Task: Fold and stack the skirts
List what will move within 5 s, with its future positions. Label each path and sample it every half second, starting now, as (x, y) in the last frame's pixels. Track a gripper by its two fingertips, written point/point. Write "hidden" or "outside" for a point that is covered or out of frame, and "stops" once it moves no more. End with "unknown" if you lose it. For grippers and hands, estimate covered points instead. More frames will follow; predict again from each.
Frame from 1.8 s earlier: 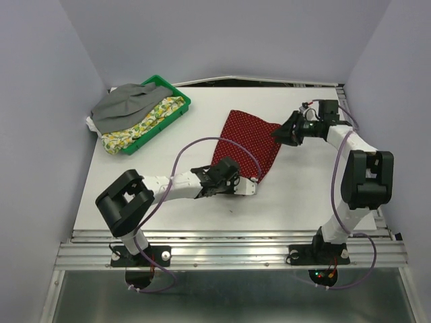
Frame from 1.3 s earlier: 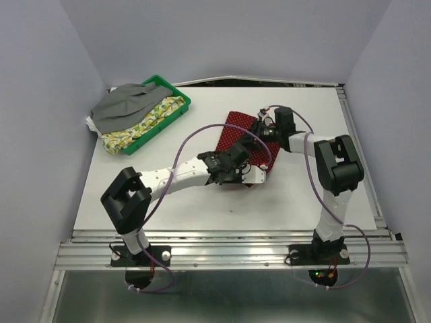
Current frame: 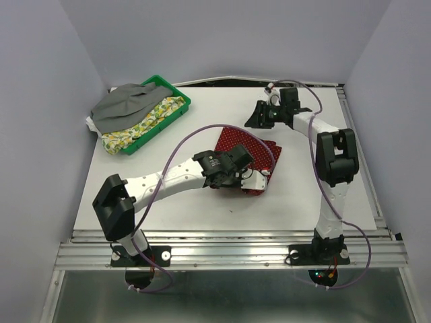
red polka-dot skirt: (245, 161) (240, 168) (234, 176) (234, 176) (232, 173) (232, 173) (232, 172) (232, 171) (232, 170) (231, 170) (274, 151)
robot's left gripper: (227, 178)/(227, 178) (231, 166)/(231, 167) (232, 153)/(232, 154) (233, 159)/(232, 165) (237, 110)/(239, 133) (214, 145)/(219, 152) (212, 158)/(215, 160) (211, 164)/(216, 167) (182, 110)/(202, 120) (167, 131)/(187, 140) (164, 130)/(185, 138)
robot's right gripper: (244, 126)/(250, 127) (243, 148)/(245, 149) (240, 161)/(241, 162) (239, 161)/(240, 161) (237, 147)/(243, 149) (248, 118)/(250, 118) (225, 158)/(226, 158) (218, 131)/(229, 128) (207, 156)/(220, 144) (224, 175)/(237, 164) (262, 157)/(278, 150)

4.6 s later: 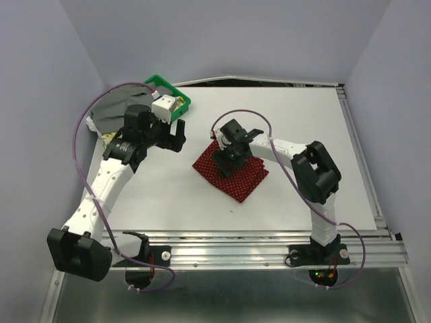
red polka-dot skirt: (231, 170) (280, 149) (328, 144) (334, 151) (334, 156) (335, 159) (332, 156) (323, 145) (320, 150) (322, 153) (323, 154)
robot's left gripper: (165, 130)/(185, 139) (165, 130)/(185, 138) (168, 132)/(188, 140) (169, 132)/(188, 139) (170, 130)/(190, 138) (171, 128)/(190, 136) (167, 133)/(187, 140) (165, 133)/(184, 141) (163, 129)/(182, 137) (127, 92)/(148, 99) (117, 116)/(128, 120)
robot's right gripper: (224, 175)/(238, 163) (272, 154)/(288, 149) (319, 148)/(338, 150) (328, 153)/(346, 148) (326, 161)/(335, 145) (325, 146)/(347, 154) (324, 158)/(342, 169) (317, 159)/(336, 155) (320, 163)/(336, 155) (319, 156)/(335, 151) (306, 124)/(322, 118)

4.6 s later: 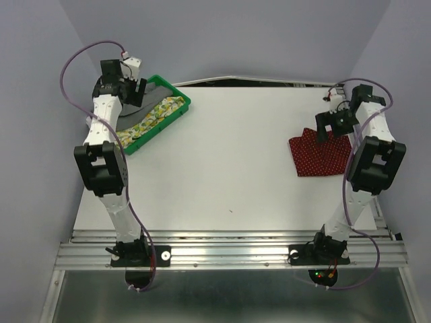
grey pleated skirt: (127, 106) (126, 100) (126, 93) (138, 82) (166, 100) (193, 135) (196, 159) (196, 162) stops
lemon-print skirt: (137, 122) (137, 122) (137, 122) (142, 131) (152, 149) (150, 144) (149, 143) (148, 143) (148, 141) (139, 127) (128, 115)
robot's left gripper: (121, 95)/(140, 101) (120, 117)/(122, 117) (116, 89)/(116, 89) (127, 21)/(127, 21) (178, 57)/(178, 57) (227, 99)/(227, 100) (153, 106)/(163, 109) (134, 135)/(141, 136) (146, 132)/(146, 132) (137, 100)/(137, 100) (108, 69)/(108, 69)
robot's right gripper: (316, 143)/(333, 138) (302, 127)/(318, 121) (296, 125)/(312, 122) (291, 120)/(305, 118) (282, 131)/(293, 130) (261, 138)/(270, 134) (252, 145)/(263, 141) (246, 150)/(258, 146) (248, 152)/(259, 147) (248, 152)/(260, 147) (249, 156)/(261, 152)

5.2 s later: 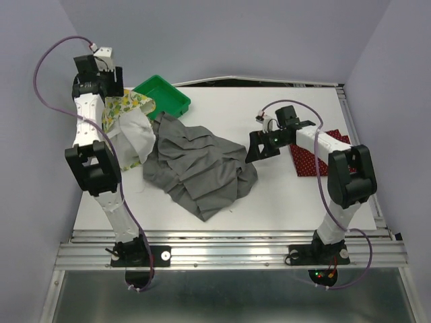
grey pleated skirt: (197, 166) (197, 164) (223, 142) (235, 145) (224, 173) (224, 173) (224, 173) (224, 173) (224, 173) (224, 172) (225, 167)
robot's left gripper: (105, 86)/(122, 88) (103, 74)/(124, 79) (113, 86)/(133, 90) (124, 98)/(142, 104) (165, 149)/(176, 162) (172, 172)/(181, 186) (178, 172)/(185, 189) (195, 193)/(192, 214) (213, 207)/(206, 225) (216, 210)/(210, 226) (210, 214)/(210, 214)
robot's right gripper: (245, 161)/(258, 159) (235, 155)/(236, 155) (241, 89)/(241, 89) (220, 210)/(220, 209) (228, 189)/(231, 175) (241, 209)/(245, 196) (241, 187)/(241, 187) (245, 198)/(250, 186) (247, 209)/(252, 196) (248, 213)/(252, 201) (254, 191)/(254, 191)

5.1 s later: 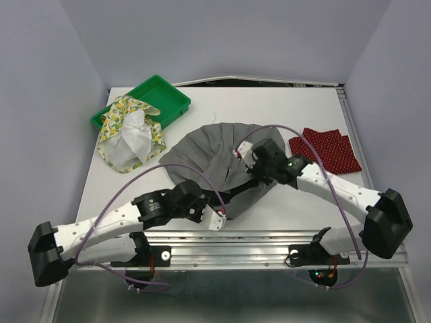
grey pleated skirt: (225, 166) (227, 141) (236, 121) (237, 87) (232, 97) (231, 156) (236, 168) (236, 168) (235, 170) (228, 181) (228, 181)
robot's left gripper: (204, 204)/(204, 204) (186, 135)/(186, 135) (183, 106)/(183, 106) (189, 48)/(189, 48) (193, 116)/(193, 116) (179, 164)/(184, 187) (187, 177)/(189, 187) (218, 188)/(218, 206) (221, 209)/(221, 209) (211, 225)/(204, 241) (189, 188)/(190, 199)
robot's right gripper: (262, 173)/(262, 173) (283, 96)/(283, 96) (282, 72)/(282, 72) (286, 30)/(286, 30) (278, 98)/(278, 98) (274, 178)/(284, 161) (273, 171)/(279, 160) (281, 188)/(287, 177) (290, 200)/(291, 197) (286, 211)/(292, 196) (275, 182)/(278, 175)

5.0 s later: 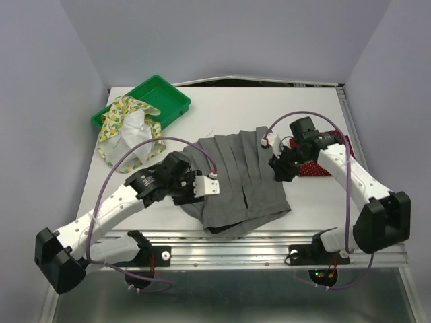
grey pleated skirt: (228, 181) (229, 181) (230, 181) (229, 180) (226, 177) (227, 180) (227, 180) (228, 172) (232, 170) (233, 170) (217, 166)
robot's left gripper: (192, 187)/(193, 199) (174, 182)/(174, 194) (179, 177)/(178, 190) (181, 189)/(181, 190) (160, 191)/(160, 191) (164, 175)/(164, 182) (177, 185)/(177, 186) (202, 142)/(202, 142) (189, 128)/(197, 136) (182, 151)/(191, 156) (168, 156)/(168, 156)
robot's right gripper: (276, 181)/(279, 173) (280, 204)/(283, 197) (281, 202)/(284, 196) (281, 201)/(284, 196) (284, 199)/(285, 196) (266, 176)/(270, 167) (270, 191)/(272, 186) (251, 221)/(252, 213) (239, 188)/(243, 179) (260, 172)/(267, 165) (257, 183)/(260, 179)

